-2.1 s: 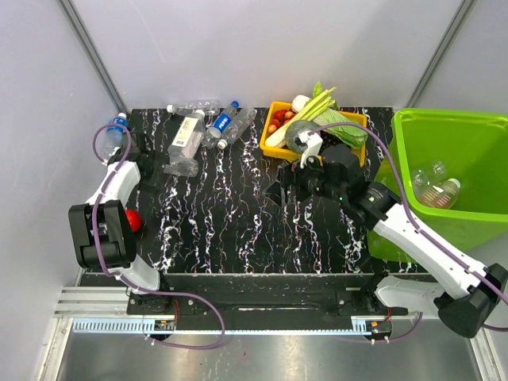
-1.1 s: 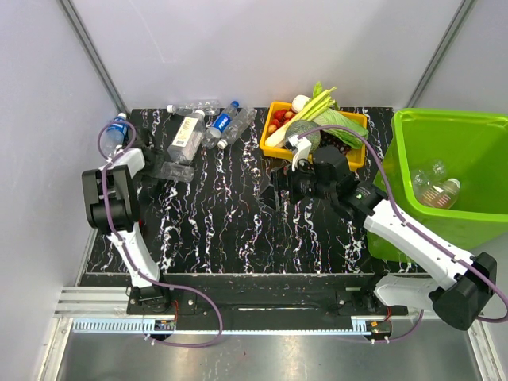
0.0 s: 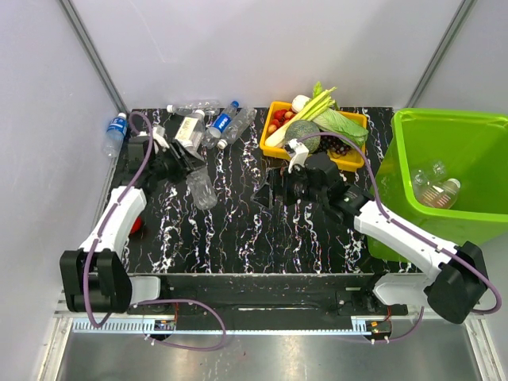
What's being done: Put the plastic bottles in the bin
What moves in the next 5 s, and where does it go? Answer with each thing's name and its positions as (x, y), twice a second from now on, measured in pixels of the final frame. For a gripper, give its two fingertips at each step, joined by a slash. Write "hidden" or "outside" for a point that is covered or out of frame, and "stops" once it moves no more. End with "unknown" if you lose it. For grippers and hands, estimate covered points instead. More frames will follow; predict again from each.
clear bottle with white cap: (198, 179) (213, 191) (213, 191) (214, 183) (243, 163) (310, 128) (432, 102) (456, 139) hidden (427, 187) (427, 187)
robot's left gripper: (196, 171)/(204, 164) (217, 181)/(225, 182) (218, 182)/(225, 183) (213, 179)/(221, 181) (198, 180)/(216, 181) (185, 191)/(207, 190) (184, 193)/(206, 192) (185, 195)/(207, 193) (181, 195)/(204, 192) (174, 192)/(199, 187) (161, 164)/(185, 157)
robot's right gripper: (252, 198)/(271, 191) (229, 192)/(245, 185) (200, 206)/(214, 197) (195, 210)/(203, 205) (221, 179)/(231, 176) (272, 131)/(287, 129) (398, 114)/(421, 119) (427, 139)/(470, 152) (385, 127)/(428, 130) (285, 167)/(310, 158) (270, 198)/(290, 184)

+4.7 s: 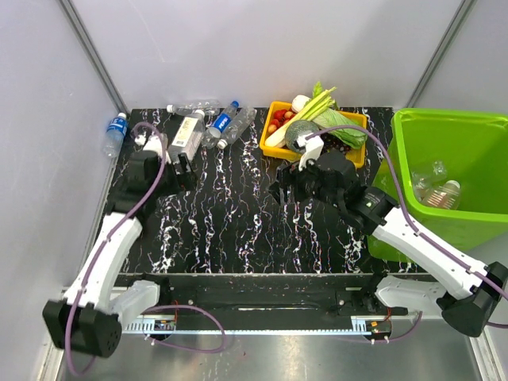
large bottle with cream label: (187, 137) (187, 137) (187, 137) (187, 137) (186, 138) (187, 144) (216, 152) (239, 172) (249, 186) (250, 186) (255, 178)
robot's left gripper: (170, 181)/(196, 177) (148, 152)/(172, 144) (156, 140)/(180, 141) (167, 144)/(190, 147) (171, 146)/(187, 148) (169, 153)/(186, 152) (196, 167)/(212, 168) (214, 195)/(226, 201) (223, 201)/(233, 210) (223, 201)/(232, 211) (219, 197)/(233, 210)
robot's right gripper: (268, 188)/(289, 177) (279, 197)/(298, 181) (281, 197)/(301, 179) (277, 196)/(299, 180) (275, 195)/(296, 180) (284, 193)/(305, 179) (283, 193)/(303, 184) (263, 171)/(282, 169) (254, 150)/(273, 154) (257, 145)/(270, 147) (257, 138)/(266, 138)

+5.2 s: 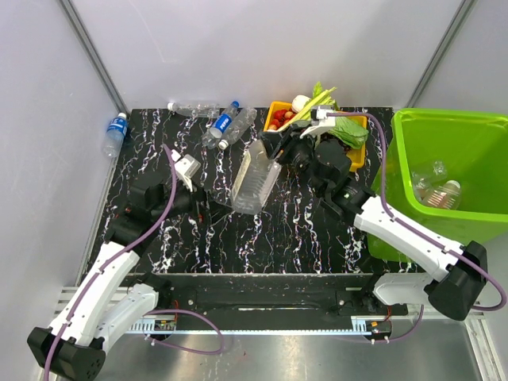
large bottle with cream label: (257, 175) (325, 127) (358, 116) (378, 108) (397, 98) hidden (427, 115) (426, 118) (420, 115) (426, 127) hidden
robot's left gripper: (215, 195)/(232, 208) (209, 194)/(228, 205) (207, 194)/(227, 205) (207, 194)/(227, 205) (206, 194)/(226, 204) (204, 193)/(225, 203) (202, 195)/(223, 204) (201, 195)/(223, 204) (200, 194)/(222, 202) stops
robot's right gripper: (263, 132)/(274, 132) (334, 84)/(351, 85) (412, 82)/(432, 86) (418, 67)/(439, 70) (439, 27)/(464, 28) (458, 53)/(482, 55) (452, 61)/(476, 64) (427, 64)/(472, 70) (397, 66)/(444, 66) (443, 72)/(491, 81) (459, 83)/outside

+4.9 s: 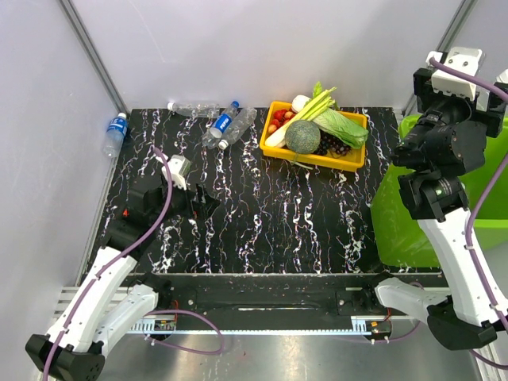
large bottle with cream label: hidden (470, 164) (457, 174) stops
Pepsi bottle with blue cap: (221, 125) (221, 125) (221, 125) (221, 125) (221, 125) (220, 125) (219, 127) (210, 129) (221, 137) (236, 149) (252, 159)
robot's left gripper: (196, 193)/(219, 201) (195, 193)/(218, 200) (172, 168)/(200, 167) (178, 124)/(200, 124) (197, 136)/(215, 136) (200, 136)/(216, 136) (202, 142)/(214, 142) (193, 147)/(206, 147) (209, 156)/(221, 157) (223, 179)/(231, 184) (227, 188)/(234, 194)
robot's right gripper: (458, 83)/outside (469, 75)/outside (329, 118)/(365, 109) (276, 168)/(300, 153) (271, 169)/(295, 153) (268, 168)/(293, 151) (273, 166)/(298, 148) (273, 166)/(298, 151) (272, 165)/(296, 157) (253, 157)/(273, 155) (237, 156)/(247, 155)

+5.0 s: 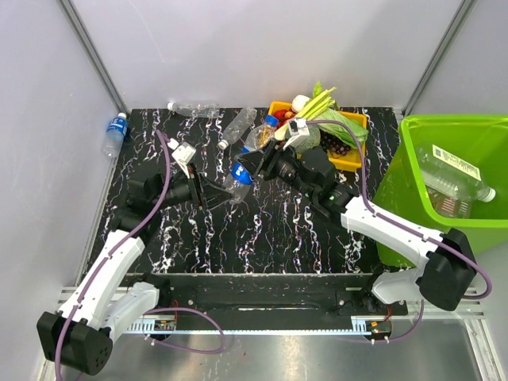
Pepsi bottle with blue cap: (250, 160) (274, 140) (356, 91) (440, 90) (450, 123) (447, 161) (444, 198) stops
robot's left gripper: (227, 188)/(234, 194) (223, 186)/(235, 198) (221, 189)/(235, 199) (219, 189)/(234, 199) (217, 189)/(233, 199) (206, 187)/(227, 194) (192, 167)/(217, 168) (196, 134)/(218, 136) (211, 138)/(227, 140) (221, 147)/(228, 146) (215, 156)/(222, 153)
robot's right gripper: (237, 156)/(248, 155) (257, 138)/(270, 136) (342, 79)/(361, 81) (441, 78)/(467, 83) (453, 108)/(503, 118) (410, 109)/(459, 109) (326, 139)/(353, 128) (314, 158)/(334, 146) (316, 164)/(334, 148) (312, 161)/(330, 147) (306, 155)/(324, 146)

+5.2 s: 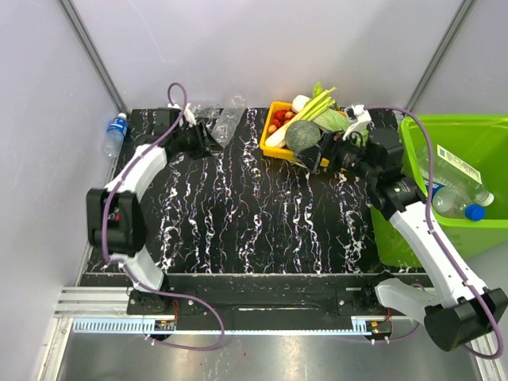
slim clear ribbed bottle: (227, 124) (233, 140) (232, 146) (227, 148) (229, 152) (231, 154) (267, 137) (303, 119) (331, 106) hidden hidden
robot's left gripper: (216, 153)/(222, 150) (221, 179)/(226, 178) (223, 186)/(228, 187) (225, 186)/(229, 188) (226, 189)/(230, 191) (225, 192)/(230, 193) (226, 191)/(230, 193) (220, 189)/(234, 194) (220, 189)/(234, 194) (218, 189)/(233, 194) (214, 188)/(231, 192)
robot's right gripper: (295, 154)/(313, 149) (253, 162)/(272, 157) (238, 159)/(256, 157) (235, 154)/(251, 152) (237, 146)/(253, 144) (233, 143)/(249, 140) (222, 140)/(233, 138) (247, 120)/(260, 118) (351, 83)/(370, 86) (419, 63)/(446, 67) (464, 88)/(496, 93)

